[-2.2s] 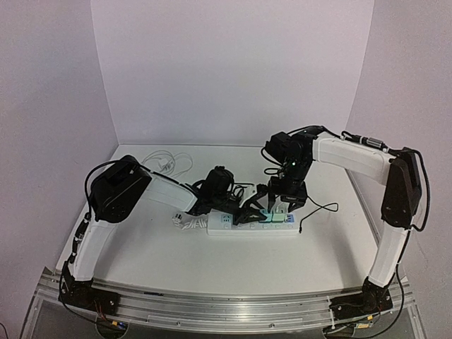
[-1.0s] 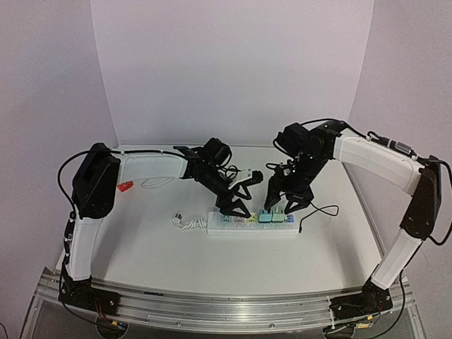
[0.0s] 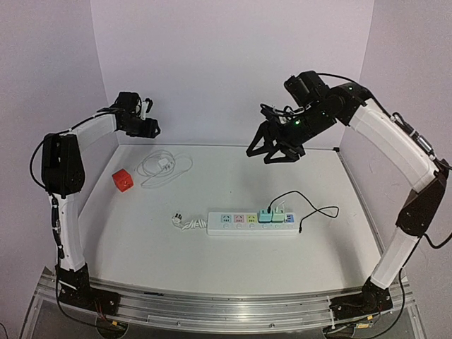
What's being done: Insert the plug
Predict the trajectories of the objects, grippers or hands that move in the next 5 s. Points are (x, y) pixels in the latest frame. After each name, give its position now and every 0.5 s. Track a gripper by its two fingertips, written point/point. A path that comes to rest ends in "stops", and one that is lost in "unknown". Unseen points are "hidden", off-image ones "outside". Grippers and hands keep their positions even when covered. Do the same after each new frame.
white charger with cable: (165, 165) (165, 165) (165, 165) (164, 165) (163, 161) (182, 141) (205, 151) (218, 154) (228, 157) stops
robot's left gripper: (146, 132)/(160, 133) (148, 161)/(163, 158) (154, 164)/(168, 160) (160, 167)/(169, 164) (159, 165)/(168, 165) (181, 133)/(185, 143) (220, 148)/(221, 162) (232, 144)/(233, 160) (233, 147)/(234, 162) (233, 150)/(234, 165) (233, 151)/(234, 167)
robot's right gripper: (248, 153)/(264, 161) (243, 157)/(259, 164) (240, 159)/(256, 166) (239, 161)/(254, 168) (240, 160)/(257, 167) (244, 129)/(260, 135) (229, 129)/(246, 137) (224, 149)/(235, 153) (226, 152)/(233, 155) (227, 156)/(233, 158) (227, 157)/(233, 159)

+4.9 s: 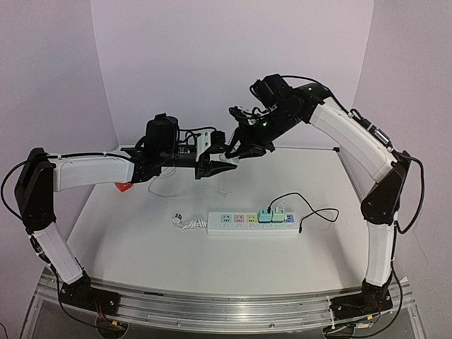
white charger with cable: (229, 159) (230, 162) (236, 173) (241, 199) (245, 210) (253, 213) (252, 215) (251, 211) (251, 211) (251, 211) (252, 215)
robot's left gripper: (233, 150)/(234, 165) (230, 144)/(235, 170) (222, 161)/(223, 193) (211, 203)/(209, 227) (209, 211)/(205, 233) (207, 214)/(202, 236) (206, 217)/(200, 239) (207, 218)/(200, 240) (207, 217)/(199, 240) (203, 215)/(195, 237) (207, 203)/(203, 228)
robot's right gripper: (227, 157)/(233, 158) (228, 160)/(234, 161) (236, 169)/(242, 168) (238, 200)/(240, 195) (246, 211)/(247, 206) (252, 214)/(253, 208) (252, 215)/(252, 209) (250, 213)/(250, 207) (249, 212)/(250, 206) (249, 213)/(250, 207) (251, 216)/(252, 210)

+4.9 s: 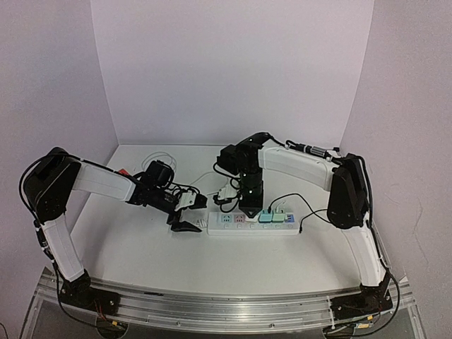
robot's left gripper: (205, 207)/(200, 230) (210, 203)/(207, 228) (210, 203)/(208, 227) (210, 201)/(209, 225) (210, 199)/(210, 222) (207, 196)/(207, 219) (204, 196)/(205, 219) (204, 195)/(204, 218) (201, 194)/(202, 217) stops
robot's right gripper: (251, 216)/(252, 210) (252, 216)/(253, 210) (252, 216)/(252, 211) (251, 218)/(251, 212) (252, 215)/(252, 209) (251, 216)/(251, 210) (254, 218)/(254, 212) (252, 221)/(252, 215) (253, 222)/(253, 216) (253, 227)/(253, 218) (252, 229)/(254, 204)

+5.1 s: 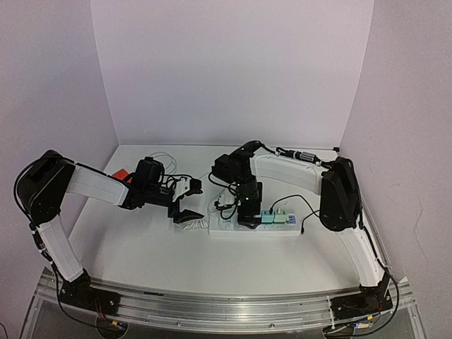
red cube adapter: (123, 180) (123, 180) (123, 180) (123, 180) (123, 180) (123, 181) (136, 171) (167, 148) (193, 153) (200, 152) (201, 152)
robot's left gripper: (201, 192)/(202, 216) (201, 191)/(202, 215) (180, 165)/(185, 187) (119, 147)/(143, 140) (103, 175)/(125, 167) (112, 182)/(128, 176) (115, 180)/(128, 175) (159, 140)/(172, 145) (194, 145)/(200, 164) (199, 138)/(206, 159) (200, 139)/(207, 159)
robot's right gripper: (253, 227)/(254, 203) (262, 222)/(264, 196) (277, 196)/(283, 167) (265, 164)/(286, 144) (263, 167)/(285, 152) (262, 169)/(285, 154) (261, 169)/(283, 154) (245, 150)/(270, 143) (210, 130)/(234, 134) (194, 144)/(218, 149) (190, 153)/(211, 155)

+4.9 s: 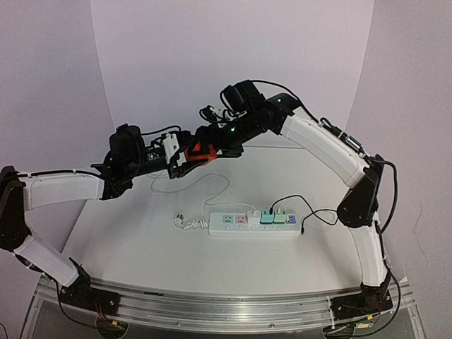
red cube adapter: (201, 152) (204, 156) (212, 170) (233, 178) (236, 189) (234, 195) (230, 201) (229, 210) (227, 214) (227, 214) (229, 210)
robot's left gripper: (199, 139)/(206, 159) (199, 139)/(206, 160) (199, 141)/(208, 174) (203, 172)/(204, 197) (212, 198)/(211, 210) (212, 200)/(212, 201) (209, 213)/(209, 213) (208, 222)/(204, 231) (206, 226)/(202, 236) stops
robot's right gripper: (190, 153)/(212, 156) (192, 154)/(206, 155) (201, 169)/(214, 167) (235, 178)/(245, 170) (236, 195)/(242, 185) (235, 195)/(242, 186) (230, 207)/(234, 195) (230, 217)/(233, 206) (227, 220)/(228, 208) (228, 219)/(228, 206) (230, 216)/(231, 203)

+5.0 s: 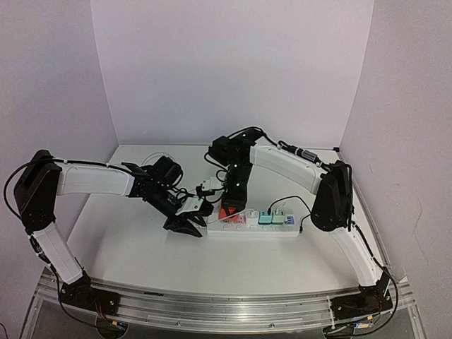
robot's right gripper: (230, 216)/(231, 203) (228, 219)/(229, 206) (229, 218)/(229, 206) (229, 218)/(229, 205) (229, 217)/(230, 205) (228, 220)/(229, 207) (231, 217)/(232, 205) (232, 219)/(232, 207) (231, 222)/(232, 210) stops

